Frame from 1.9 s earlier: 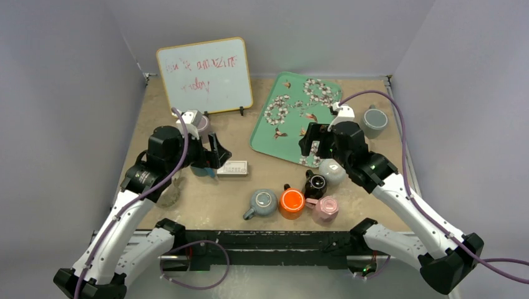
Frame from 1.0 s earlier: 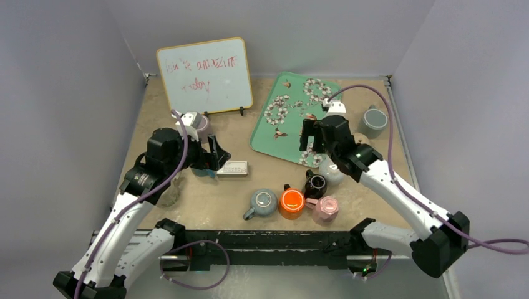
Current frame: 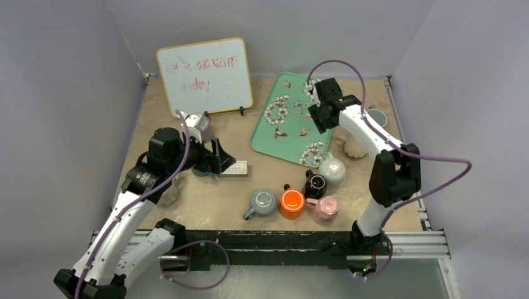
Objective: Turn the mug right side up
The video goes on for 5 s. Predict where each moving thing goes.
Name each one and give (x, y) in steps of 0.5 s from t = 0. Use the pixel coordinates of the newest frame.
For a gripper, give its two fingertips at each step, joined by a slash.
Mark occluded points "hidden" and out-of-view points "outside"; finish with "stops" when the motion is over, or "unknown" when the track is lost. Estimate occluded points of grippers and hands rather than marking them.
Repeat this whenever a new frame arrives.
tan round mug: (355, 146) (355, 146) (355, 146) (355, 146) (354, 148) (353, 148) (353, 145) (352, 142) (352, 137) (351, 130) (336, 129)
robot's right gripper: (325, 129)/(341, 120) (335, 136)/(347, 127) (337, 141)/(347, 133) (341, 140)/(347, 136) (345, 139)/(347, 137) (346, 135)/(348, 133) (346, 134)/(349, 132) (344, 128)/(347, 126) (344, 124)/(347, 122) (343, 115)/(346, 113) (335, 108)/(338, 106)

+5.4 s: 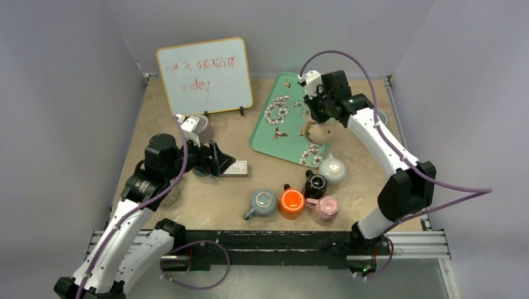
tan round mug: (318, 132) (287, 132) (271, 132) (268, 131) (267, 130) (267, 131) (267, 135) (266, 136) (267, 132) (270, 132) (272, 131)
robot's left gripper: (217, 150)/(235, 158) (240, 116)/(254, 124) (257, 103)/(265, 112) (265, 105)/(268, 111) (266, 110)/(268, 114) (267, 110)/(268, 112) (268, 117)/(269, 118) (266, 122)/(268, 122) (268, 112)/(271, 113) (277, 119)/(280, 121) (281, 119)/(287, 122)
robot's right gripper: (313, 115)/(316, 113) (283, 116)/(285, 113) (273, 113)/(274, 110) (271, 114)/(272, 111) (271, 112)/(271, 109) (270, 112)/(270, 110) (271, 118)/(273, 116) (276, 114)/(287, 113) (289, 115)/(305, 114) (290, 124)/(308, 124) (292, 127)/(309, 126)

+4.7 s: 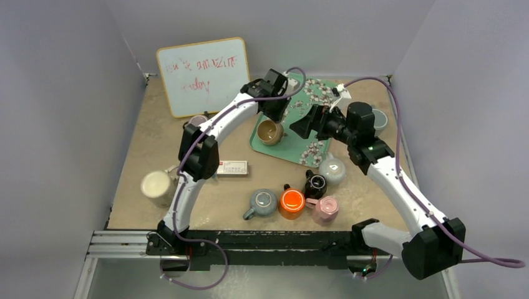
tan round mug: (270, 131) (274, 131) (277, 130) (278, 126) (278, 126) (278, 126) (278, 126) (278, 120) (279, 107) (284, 89) (287, 81)
robot's left gripper: (278, 119)/(281, 120) (283, 119)/(290, 123) (283, 116)/(290, 120) (265, 100)/(282, 104) (226, 100)/(249, 107) (208, 142)/(231, 151) stops
robot's right gripper: (291, 125)/(309, 124) (292, 129)/(309, 127) (294, 128)/(311, 126) (294, 127)/(312, 123) (292, 119)/(303, 112) (297, 130)/(302, 121) (295, 133)/(299, 122) (290, 129)/(291, 124) (290, 125)/(291, 122) (298, 97)/(300, 95) (298, 88)/(300, 86)

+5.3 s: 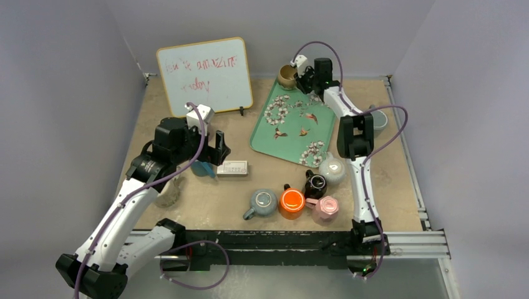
grey straight-sided mug: (373, 122) (373, 122) (373, 122) (373, 122) (373, 122) (372, 123) (370, 123) (365, 124) (359, 126) stops
robot's right gripper: (297, 86)/(299, 84) (297, 82)/(308, 73) (330, 79)/(348, 75) (368, 92)/(384, 98) (382, 95)/(396, 106) (376, 103)/(390, 114) (369, 106)/(384, 115) (358, 107)/(371, 111) (351, 109)/(362, 111) (349, 109)/(361, 109) (345, 107)/(356, 105)

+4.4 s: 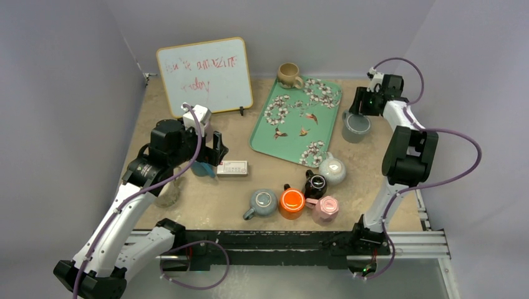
grey straight-sided mug: (356, 126) (356, 126) (356, 127) (356, 128) (357, 130) (357, 131) (355, 129) (352, 126) (350, 122) (338, 114) (309, 113)
robot's left gripper: (205, 139)/(227, 149) (205, 139)/(227, 149) (205, 139)/(228, 149) (205, 139)/(228, 149) (205, 139)/(228, 149) (205, 139)/(228, 149) (205, 139)/(228, 149) (207, 141)/(228, 150) (207, 141)/(229, 150) (217, 141)/(237, 145) (234, 120)/(244, 107)
robot's right gripper: (350, 110)/(361, 111) (345, 107)/(356, 105) (344, 113)/(355, 109) (345, 116)/(353, 112) (347, 118)/(351, 116) (347, 118)/(350, 117) (347, 115)/(351, 113) (350, 110)/(354, 109) (350, 112)/(353, 111) (341, 106)/(345, 104) (312, 105)/(315, 103)

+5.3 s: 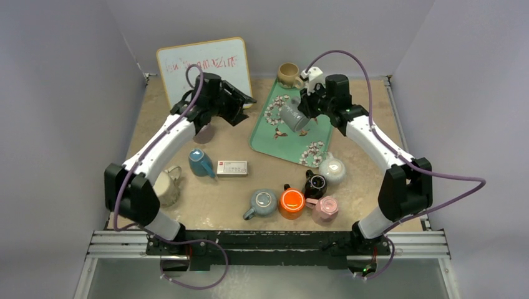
grey straight-sided mug: (294, 116) (282, 118) (277, 121) (275, 126) (274, 126) (275, 125) (278, 122) (282, 111) (286, 111) (287, 109) (285, 104)
robot's left gripper: (248, 114)/(255, 101) (267, 108)/(272, 96) (272, 112)/(276, 102) (275, 121)/(277, 114) (273, 123)/(275, 119) (275, 123)/(276, 119) (275, 121)/(276, 117) (276, 112)/(278, 109) (282, 116)/(285, 118) (285, 104)/(288, 106) (280, 96)/(283, 98)
robot's right gripper: (299, 106)/(303, 104) (284, 109)/(287, 106) (277, 114)/(280, 111) (273, 122)/(275, 118) (272, 124)/(274, 120) (273, 126)/(275, 121) (272, 128)/(278, 115) (276, 116)/(295, 101) (297, 106)/(319, 104) (308, 106)/(330, 108) (307, 109)/(329, 110)

